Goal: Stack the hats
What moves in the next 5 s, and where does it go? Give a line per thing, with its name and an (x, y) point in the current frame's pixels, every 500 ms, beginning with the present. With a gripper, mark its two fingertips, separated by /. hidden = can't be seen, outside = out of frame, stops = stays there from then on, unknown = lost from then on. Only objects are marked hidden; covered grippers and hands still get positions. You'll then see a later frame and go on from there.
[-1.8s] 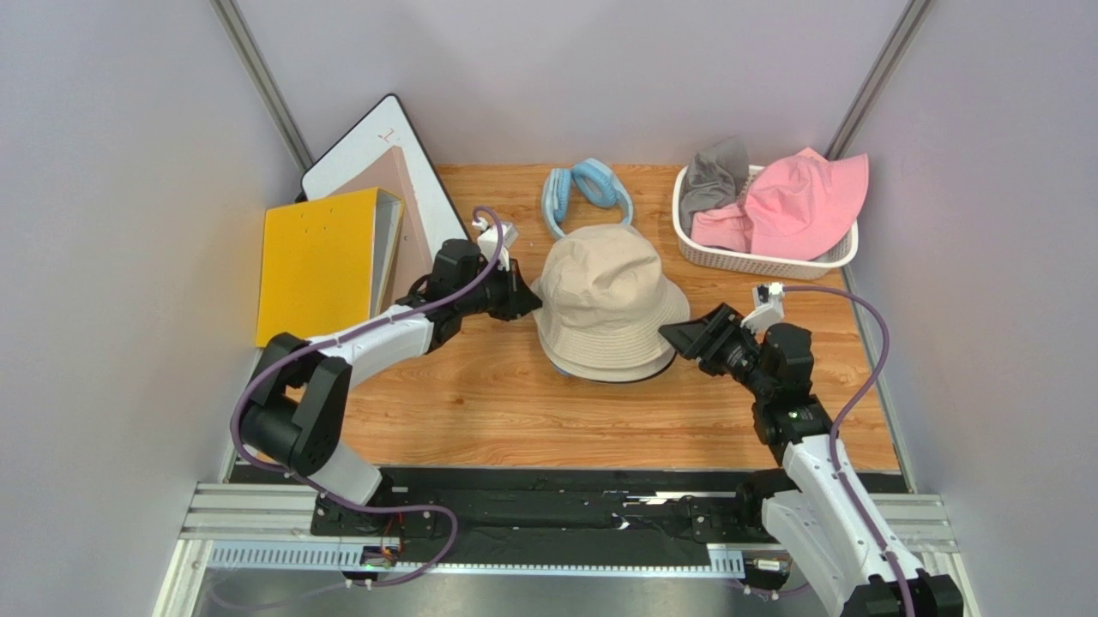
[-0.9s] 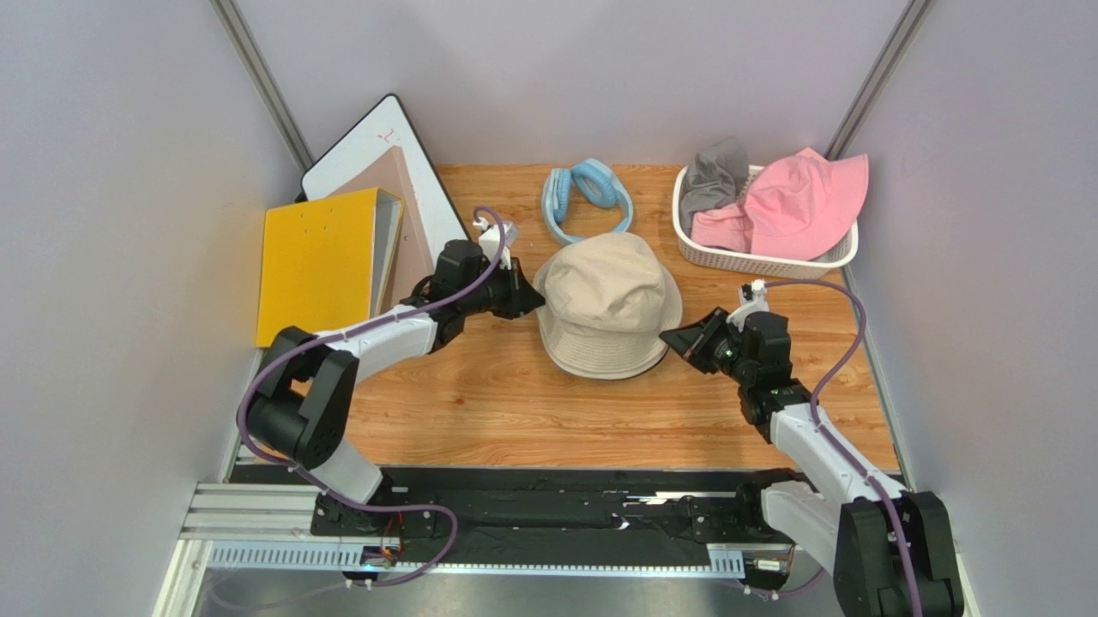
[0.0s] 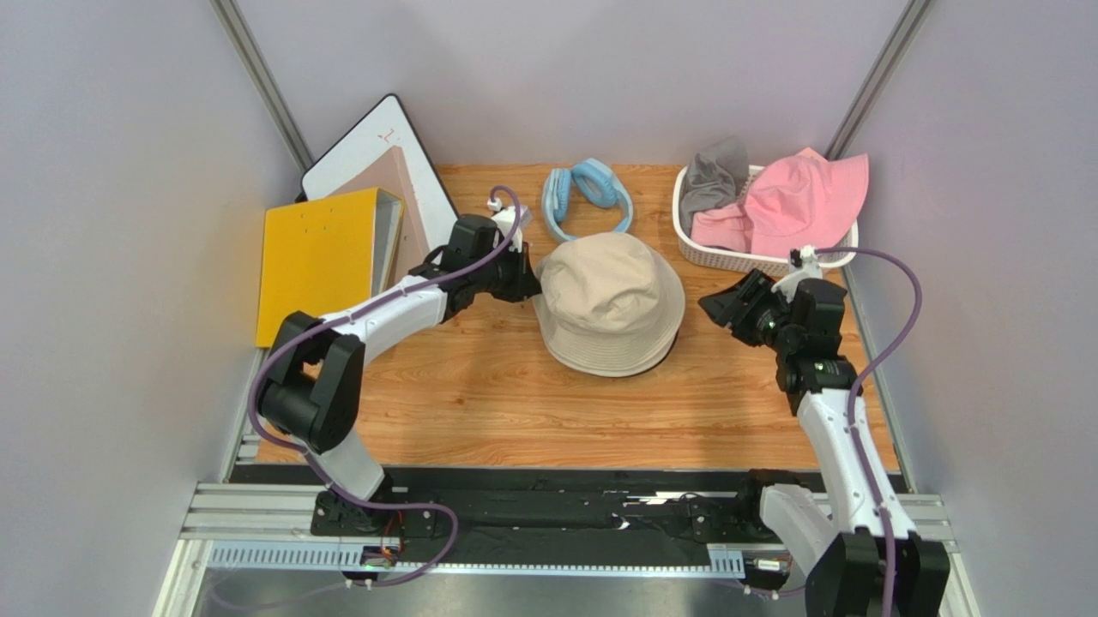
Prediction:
robot's left gripper: (539, 288)/(539, 288) (545, 280)/(545, 280) (546, 280)/(546, 280) (547, 280)/(547, 280) (551, 277)/(551, 277) (556, 273)/(556, 273) (552, 286)/(552, 286) (504, 291)/(544, 297) (459, 281)/(504, 284) (432, 284)/(480, 292) (419, 306)/(467, 318)
robot's right gripper: (698, 300)/(715, 310) (672, 283)/(685, 293) (665, 274)/(669, 278) (671, 287)/(671, 287) (672, 301)/(672, 301) (669, 305)/(669, 305) (680, 305)/(680, 305) (674, 316)/(698, 326) (701, 291)/(744, 307) (758, 224)/(808, 245) (722, 220)/(758, 242)

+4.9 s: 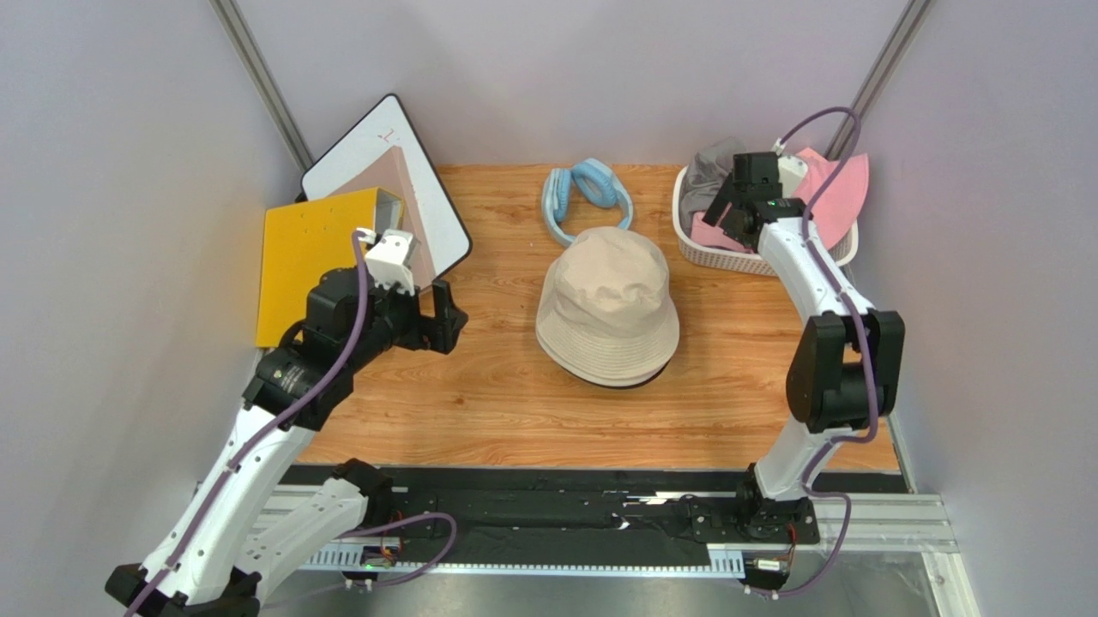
pink bucket hat: (805, 202) (805, 202) (805, 202) (805, 202) (805, 202) (805, 203) (806, 207) (790, 195) (759, 170) (657, 177) (575, 217)
robot's left gripper: (417, 303)/(465, 315) (424, 314)/(471, 327) (430, 317)/(475, 331) (432, 317)/(477, 332) (432, 319)/(477, 335) (431, 319)/(476, 335) (430, 319)/(475, 334) (429, 318)/(474, 334) (426, 317)/(472, 332) (468, 304)/(507, 330) (513, 250)/(556, 296)
robot's right gripper: (724, 221)/(761, 242) (738, 222)/(768, 249) (738, 215)/(763, 241) (743, 210)/(768, 236) (754, 227)/(773, 247) (767, 236)/(767, 236) (762, 244)/(762, 244) (764, 214)/(764, 214) (774, 157)/(774, 157) (730, 153)/(730, 153) (601, 226)/(601, 226)

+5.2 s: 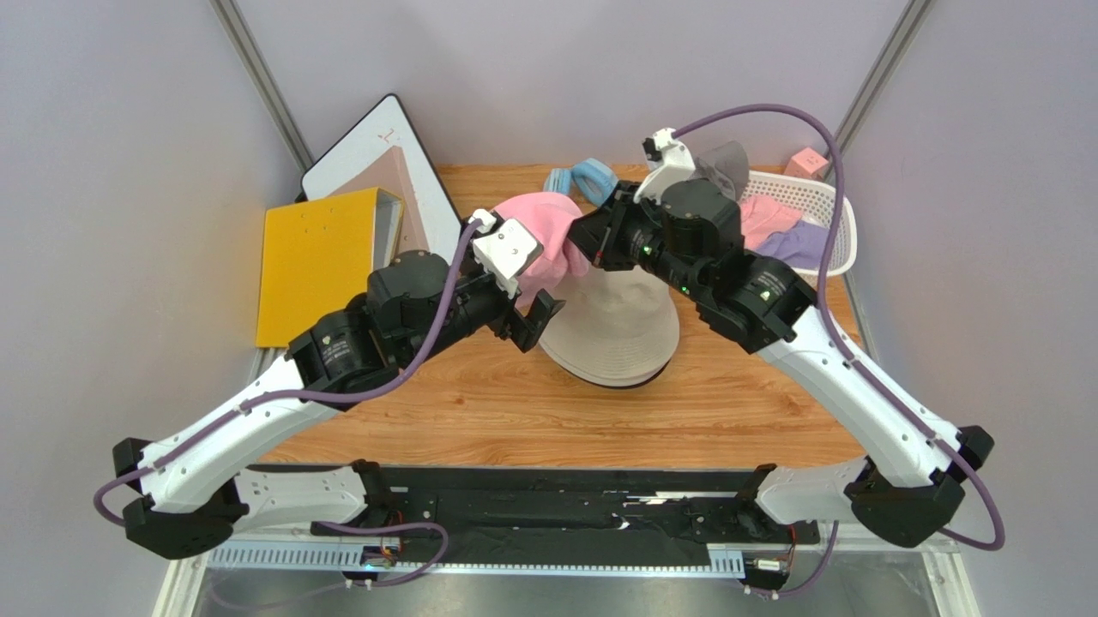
pink bucket hat: (539, 243) (525, 240) (512, 263) (531, 333) (543, 418) (549, 417) (533, 415) (515, 409) (510, 388) (504, 369) (498, 332)
robot's left gripper: (522, 253)/(565, 300) (507, 262)/(536, 287) (491, 266)/(491, 266) (481, 300)/(481, 300) (500, 370)/(500, 370) (503, 369)/(503, 369) (509, 368)/(509, 368) (522, 356)/(522, 356) (518, 322)/(518, 322) (518, 313)/(518, 319) (387, 277)/(439, 297)
robot's right gripper: (571, 228)/(571, 228) (554, 232)/(554, 232) (548, 249)/(564, 245) (661, 323)/(699, 279) (616, 382)/(635, 331) (631, 421)/(640, 360) (601, 426)/(603, 366) (562, 430)/(570, 377) (535, 424)/(555, 372) (551, 377)/(551, 377) (540, 283)/(540, 283)

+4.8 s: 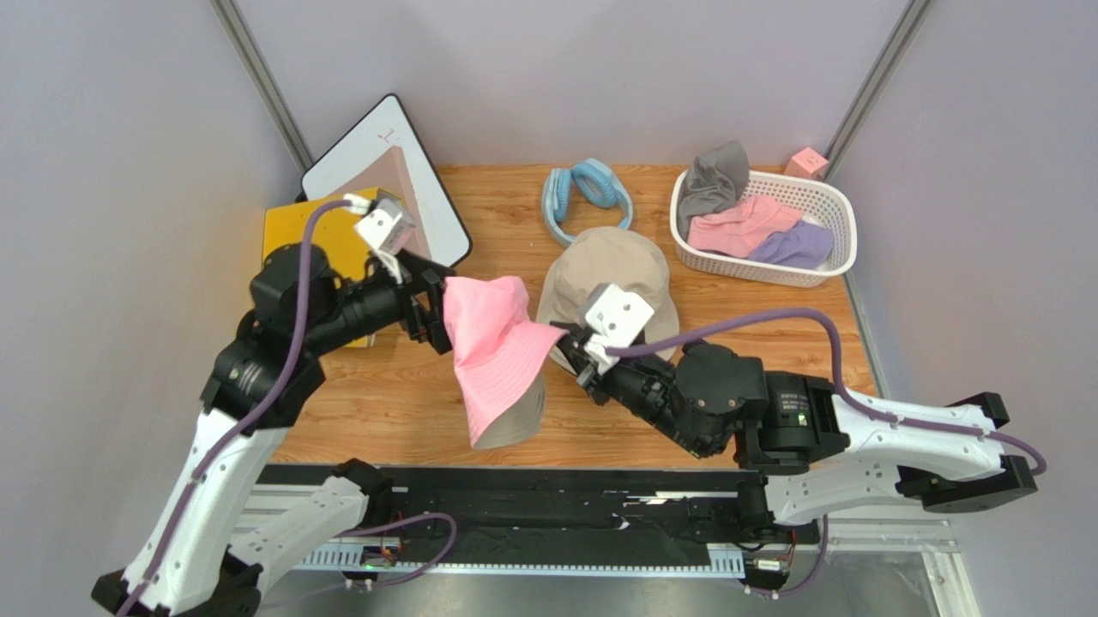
pink bucket hat: (498, 357) (498, 290) (474, 243) (471, 248) (468, 241) (472, 225) (525, 187) (566, 172) (599, 188) (610, 220) (614, 246)
robot's left gripper: (458, 274)/(493, 307) (321, 308)/(381, 314) (427, 305)/(465, 330) (436, 282)/(476, 306) (441, 274)/(454, 279) (421, 245)/(421, 245) (478, 203)/(478, 203) (512, 191)/(512, 191) (539, 201)/(539, 201) (562, 242)/(562, 242) (565, 286)/(565, 286)
robot's right gripper: (548, 325)/(548, 325) (528, 230)/(528, 230) (515, 184)/(515, 184) (503, 188)/(503, 188) (499, 193)/(499, 193) (512, 190)/(512, 190) (579, 169)/(579, 169) (616, 177)/(616, 177) (641, 201)/(641, 201) (658, 241)/(658, 241) (662, 288)/(662, 288)

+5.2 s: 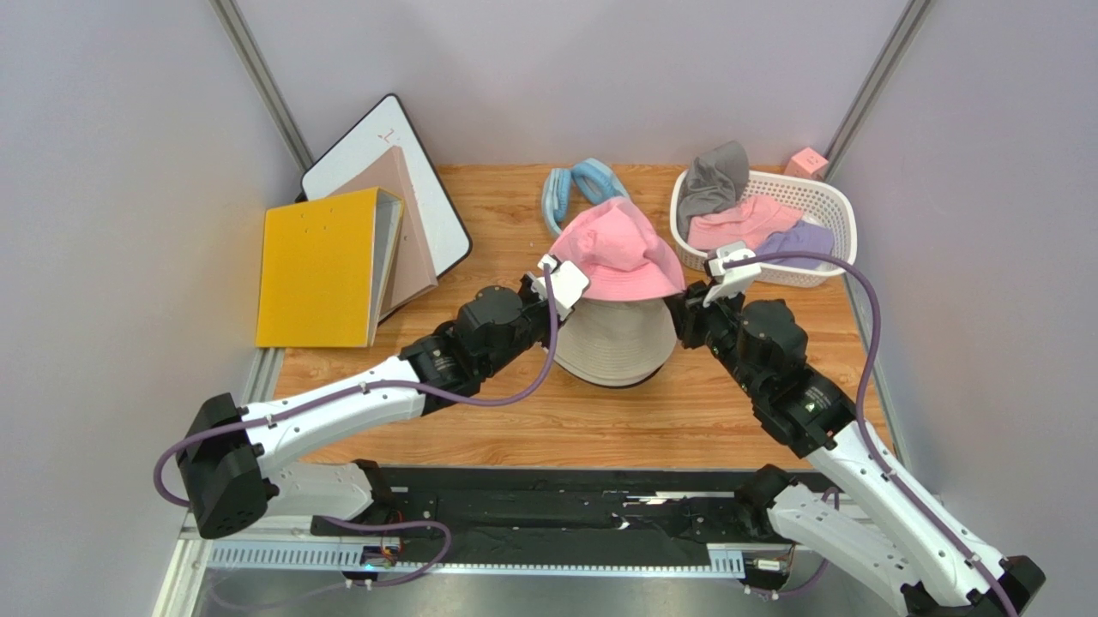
pink bucket hat: (616, 255) (603, 254) (594, 254) (594, 255) (595, 251) (606, 254) (621, 269) (624, 282) (627, 289) stops
robot's left gripper: (571, 293)/(571, 293) (546, 299)/(546, 299) (543, 304)/(543, 304) (545, 306)/(545, 306) (546, 305)/(546, 305) (556, 289)/(556, 289) (565, 307)/(565, 307) (568, 320)/(568, 320) (567, 328)/(569, 331) (522, 340)/(556, 376) (510, 322)/(541, 342)
robot's right gripper: (669, 295)/(673, 294) (666, 301)/(717, 289) (651, 247)/(691, 254) (631, 246)/(659, 258) (640, 253)/(640, 253) (662, 255)/(662, 255) (690, 280)/(690, 280) (694, 298)/(694, 298) stops

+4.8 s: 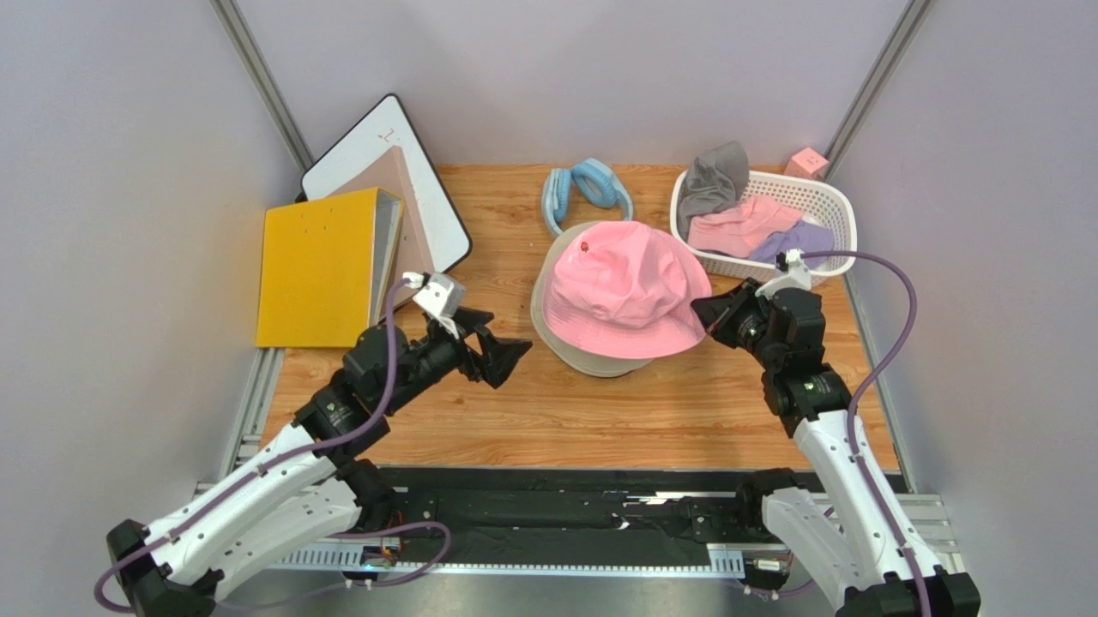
pink bucket hat: (628, 291) (628, 291) (628, 291) (628, 290) (628, 287) (626, 288) (622, 293) (613, 297) (600, 293) stops
robot's left gripper: (497, 317)/(533, 342) (531, 333)/(557, 346) (549, 343)/(572, 347) (562, 345)/(584, 345) (572, 331)/(584, 330) (573, 320)/(575, 319) (565, 318)/(565, 318) (541, 323)/(541, 323) (532, 321)/(532, 321) stops
robot's right gripper: (696, 303)/(696, 303) (696, 303)/(696, 303) (696, 303)/(696, 303) (696, 302)/(696, 302) (696, 303)/(696, 303) (693, 309)/(693, 309) (685, 322)/(685, 322) (675, 328)/(687, 332) (674, 294)/(695, 297) (657, 250)/(676, 245) (664, 246)/(682, 241)

